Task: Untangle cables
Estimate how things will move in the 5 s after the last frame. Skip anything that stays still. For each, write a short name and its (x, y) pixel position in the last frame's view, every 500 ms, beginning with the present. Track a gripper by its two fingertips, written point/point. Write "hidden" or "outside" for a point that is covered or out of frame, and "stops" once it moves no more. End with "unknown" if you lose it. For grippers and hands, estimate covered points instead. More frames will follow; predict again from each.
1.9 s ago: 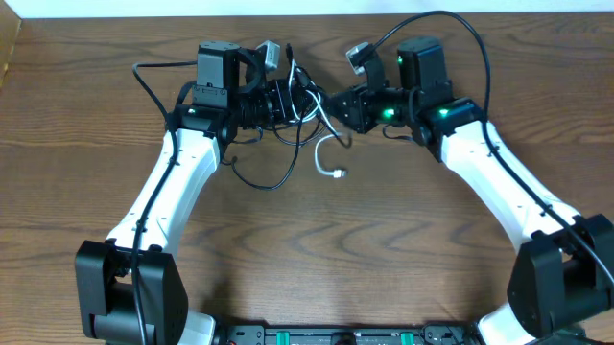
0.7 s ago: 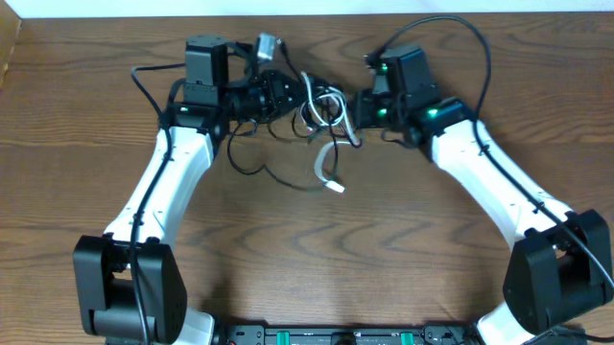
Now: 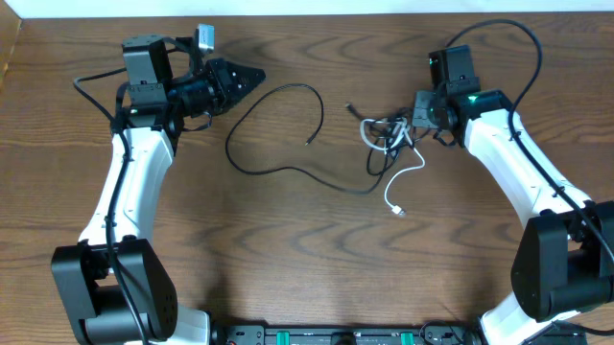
white cable: (393, 151) (362, 152) (363, 152) (366, 153) (376, 157) (381, 159) (381, 157) (359, 145) (343, 149) (338, 153) (334, 156)
long black cable: (309, 146) (309, 150) (309, 151) (309, 152) (311, 153) (313, 153) (313, 151) (305, 147) (301, 150) (298, 153) (296, 157)
black USB cable: (388, 134) (367, 136) (367, 136) (369, 136) (376, 138) (383, 139) (388, 133) (377, 128) (358, 131) (343, 134) (332, 140)
robot's left gripper: (264, 76)/(265, 76) (326, 108)/(336, 108) (338, 122)/(352, 123) (350, 112)/(364, 116) (360, 114)/(368, 116) (372, 116)/(380, 120) (369, 122)/(370, 122) (350, 113)/(352, 114) (327, 122)/(328, 122) (316, 124)/(317, 124) (316, 126)/(318, 126)
robot's right gripper: (424, 109)/(426, 109) (381, 104)/(383, 104) (380, 105)/(381, 105) (379, 105)/(381, 105) (378, 105)/(380, 105) (372, 105)/(374, 105) (385, 90)/(387, 90) (409, 96)/(411, 96) (389, 100)/(417, 92) (375, 81)/(398, 66) (338, 108)/(348, 98)

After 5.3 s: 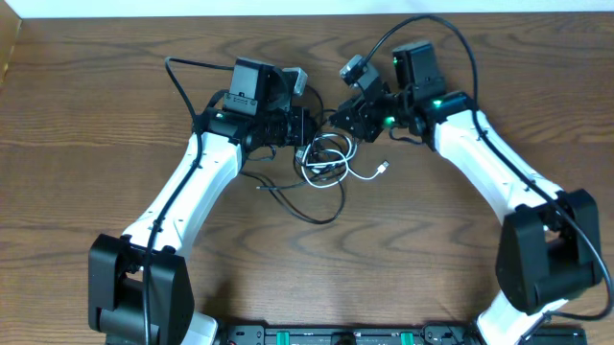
white cable: (331, 161) (334, 166) (331, 167) (337, 163) (338, 151) (336, 132) (325, 116) (285, 114) (265, 118) (263, 127) (266, 133)
long black cable: (294, 160) (294, 161) (294, 161) (294, 158) (291, 146) (287, 129) (277, 112) (248, 102) (239, 104) (243, 113) (244, 115)
black USB cable: (325, 147) (326, 150) (331, 150) (340, 143) (345, 133) (346, 121) (341, 110) (313, 104) (300, 113) (295, 124) (295, 124)
robot's left gripper: (317, 126)/(318, 126) (327, 127)/(328, 127) (326, 124)/(327, 125) (326, 129)/(327, 129) (302, 130)/(304, 130) (286, 117)/(288, 117) (259, 48)/(261, 48) (205, 37)/(206, 37) (234, 51)/(235, 51) (255, 56)/(256, 56) (256, 59)/(257, 59)
robot's right gripper: (330, 121)/(337, 113) (324, 120)/(329, 113) (327, 113)/(327, 113) (363, 110)/(363, 110) (384, 86)/(384, 86) (451, 115)/(451, 115) (438, 136)/(438, 136) (434, 144)/(434, 144) (398, 128)/(425, 124) (342, 116)/(364, 94) (292, 127)/(308, 107)

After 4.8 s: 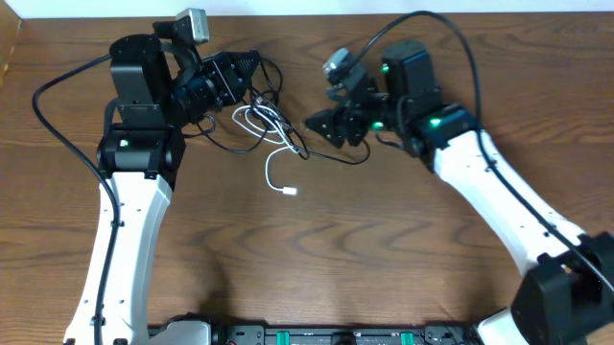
white cable: (266, 133) (266, 133) (277, 126) (304, 119) (334, 127) (394, 145) (388, 141) (357, 136) (355, 139) (356, 139) (365, 144)
long black cable: (244, 115) (244, 115) (249, 108) (263, 99) (282, 104) (313, 117) (312, 115) (296, 111) stops
black USB cable: (295, 124) (295, 124) (300, 114) (314, 106) (336, 113) (409, 137) (407, 130) (376, 122) (376, 125) (377, 125) (385, 126)
robot's left gripper: (256, 58)/(257, 58) (256, 59)/(257, 59) (269, 66)/(270, 65) (256, 81)/(257, 80) (229, 93)/(230, 92) (167, 108)/(168, 107) (231, 100)/(232, 100) (297, 106)/(310, 104) (349, 127)/(360, 120) (350, 124)/(362, 117) (366, 131)/(375, 125)
robot's right gripper: (305, 122)/(323, 98) (288, 131)/(299, 118) (282, 110)/(286, 107) (320, 101)/(320, 101) (377, 107)/(377, 107) (447, 120)/(447, 120) (398, 104)/(398, 104) (374, 108)/(374, 108) stops

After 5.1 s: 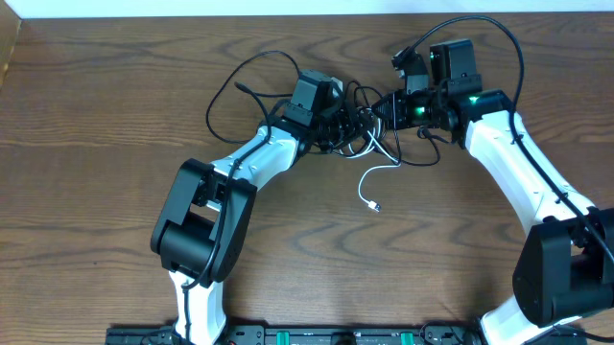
white cable: (367, 146) (348, 131) (329, 113) (310, 93) (292, 73) (287, 70) (291, 64) (290, 99) (284, 121) (279, 141) (283, 143)
long black cable: (297, 113) (287, 106) (284, 104) (285, 106) (285, 107) (286, 107) (289, 107) (284, 115) stops
black USB cable: (388, 127) (370, 120) (361, 120) (358, 123) (354, 127) (353, 128) (354, 127) (342, 137) stops
robot's left gripper: (366, 130)/(375, 124) (360, 120)/(361, 120) (297, 51)/(298, 51) (242, 23)/(242, 22) outside outside outside (259, 28)/(260, 28) (263, 81)/(264, 81) (228, 121)/(229, 121) (224, 129)/(242, 126)
robot's right gripper: (375, 109)/(375, 109) (382, 112)/(382, 112) (385, 118)/(385, 118) (386, 121)/(386, 121) (400, 133)/(400, 133) (400, 133)/(400, 133) (402, 134)/(402, 134) (394, 137)/(407, 139) (370, 124)/(383, 124) (338, 126)/(351, 124) (356, 113)/(371, 112)

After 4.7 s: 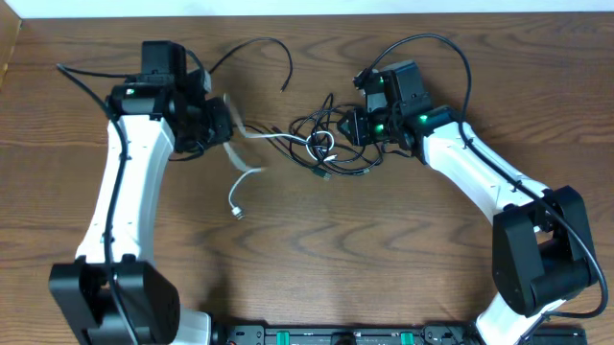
white cable: (276, 149) (288, 139) stops
robot's left gripper: (224, 136)/(234, 132) (243, 111)/(262, 110) (276, 131)/(289, 129) (293, 130)/(305, 128) (298, 129)/(310, 127) (301, 126)/(313, 124) (307, 122)/(321, 115) (301, 105)/(315, 100) (272, 89)/(287, 93) (296, 99)/(309, 107) (317, 111)/(328, 120)
robot's right gripper: (340, 125)/(353, 123) (354, 106)/(370, 104) (332, 121)/(345, 118) (326, 134)/(335, 132) (324, 137)/(331, 135) (324, 139)/(324, 139) (327, 139)/(327, 139) stops

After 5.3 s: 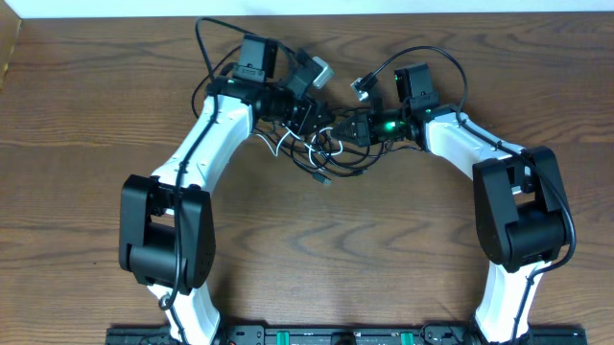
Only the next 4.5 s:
white cable: (293, 140) (297, 140) (305, 139) (307, 139) (311, 140) (309, 133) (315, 129) (318, 133) (324, 134) (329, 134)
long black cable: (285, 119) (286, 119) (288, 118) (289, 118) (289, 118) (285, 113) (280, 103) (288, 110) (291, 113) (294, 117)
black USB cable: (342, 143) (344, 144) (350, 141) (351, 140) (351, 140) (348, 133) (343, 118) (345, 119) (348, 118) (351, 117)
robot's left gripper: (326, 107)/(337, 118) (322, 109)/(335, 120) (320, 112)/(333, 122) (315, 113)/(330, 124) (320, 117)/(337, 130) (321, 115)/(329, 119) (333, 102)/(334, 103) (336, 105)/(337, 105) (351, 111)/(352, 111) (343, 107)/(344, 107)
robot's right gripper: (333, 133)/(333, 133) (342, 134)/(342, 134) (380, 99)/(380, 99) (394, 98)/(394, 98) (389, 102)/(395, 100) (386, 105)/(394, 103) (369, 106)/(379, 102) (354, 113)/(367, 106) (356, 108)/(365, 103) (368, 103)/(368, 103)

